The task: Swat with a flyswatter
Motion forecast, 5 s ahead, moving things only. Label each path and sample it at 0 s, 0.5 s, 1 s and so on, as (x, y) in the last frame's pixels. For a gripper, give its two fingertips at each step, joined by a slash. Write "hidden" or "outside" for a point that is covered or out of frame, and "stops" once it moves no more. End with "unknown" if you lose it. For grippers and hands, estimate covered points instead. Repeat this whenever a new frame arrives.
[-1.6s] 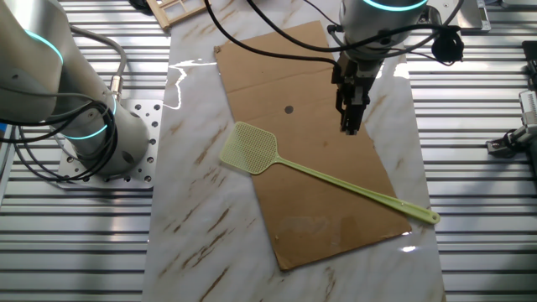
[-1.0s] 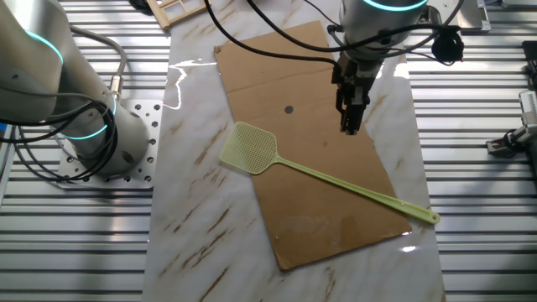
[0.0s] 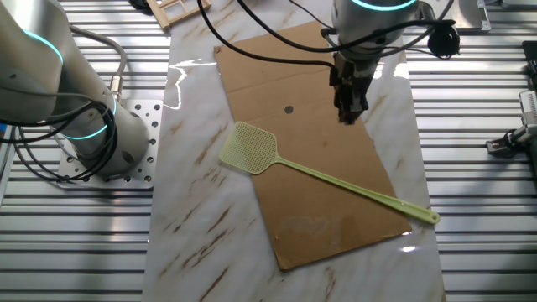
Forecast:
gripper: (339, 96)/(344, 121) (342, 109)/(342, 110) stops

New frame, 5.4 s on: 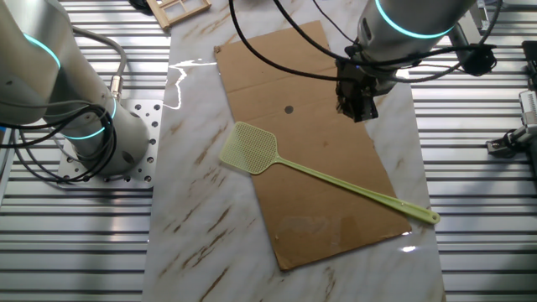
gripper: (341, 109)/(341, 109) (341, 109)/(341, 109) (342, 113)/(342, 113) (353, 148)/(353, 148) (367, 169)/(367, 169) (366, 169)/(366, 169) (369, 170)/(369, 171) (386, 173)/(384, 186) (398, 176)/(394, 202) (393, 181)/(389, 202) (381, 184)/(378, 202)

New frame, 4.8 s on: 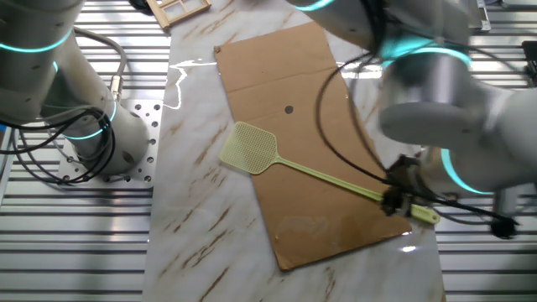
green plastic flyswatter: (323, 176) (323, 176) (323, 176) (323, 176) (323, 176) (322, 177) (320, 181) (325, 179) (336, 167) (337, 150) (329, 140)
gripper: (382, 185)/(379, 203) (384, 184)/(381, 201) (382, 184)/(380, 201) (383, 186)/(380, 203) (383, 189)/(380, 205) (382, 191)/(379, 207) (380, 198)/(379, 204) (389, 194)/(389, 200) (401, 182)/(400, 188) (396, 165)/(395, 171) (389, 154)/(388, 160)

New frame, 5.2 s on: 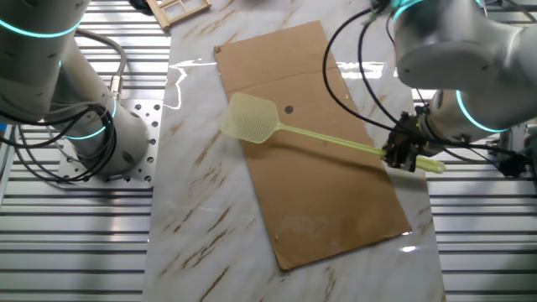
green plastic flyswatter: (326, 138) (322, 133) (324, 134) (325, 138) (325, 140) (324, 142) (324, 145) (330, 140) (337, 131) (347, 124) (356, 126)
gripper: (385, 151)/(384, 157) (381, 147)/(380, 153) (382, 147)/(381, 153) (382, 150)/(381, 156) (384, 155)/(383, 161) (383, 155)/(382, 161) (384, 155)/(383, 161) (387, 148)/(386, 154) (395, 137)/(394, 143) (405, 134)/(404, 140) (414, 136)/(413, 142)

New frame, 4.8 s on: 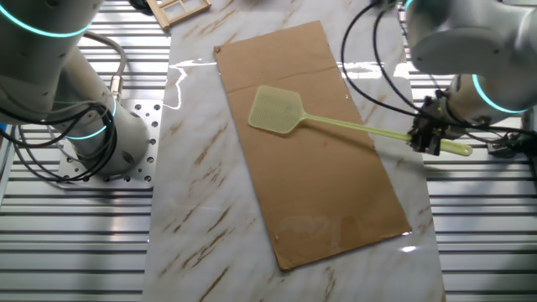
green plastic flyswatter: (354, 126) (360, 127) (361, 130) (363, 134) (366, 131) (369, 127) (367, 130) (361, 137) (354, 145) (346, 153) (339, 161)
gripper: (409, 136)/(409, 142) (417, 137)/(417, 143) (419, 145)/(419, 150) (421, 142)/(420, 148) (423, 129)/(423, 135) (426, 135)/(425, 140) (426, 136)/(425, 142) (421, 145)/(421, 151) (403, 160)/(403, 166) (400, 168)/(399, 174) (400, 168)/(400, 174)

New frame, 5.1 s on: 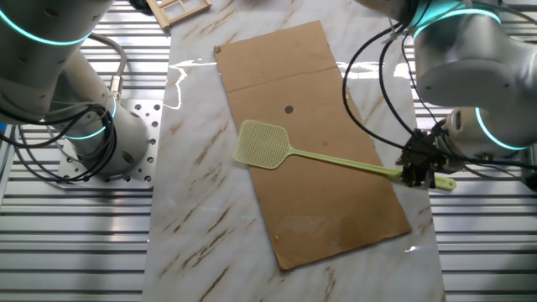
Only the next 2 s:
gripper: (400, 167)/(400, 175) (400, 144)/(402, 160) (402, 141)/(404, 149) (402, 145)/(402, 145) (403, 160)/(403, 160)

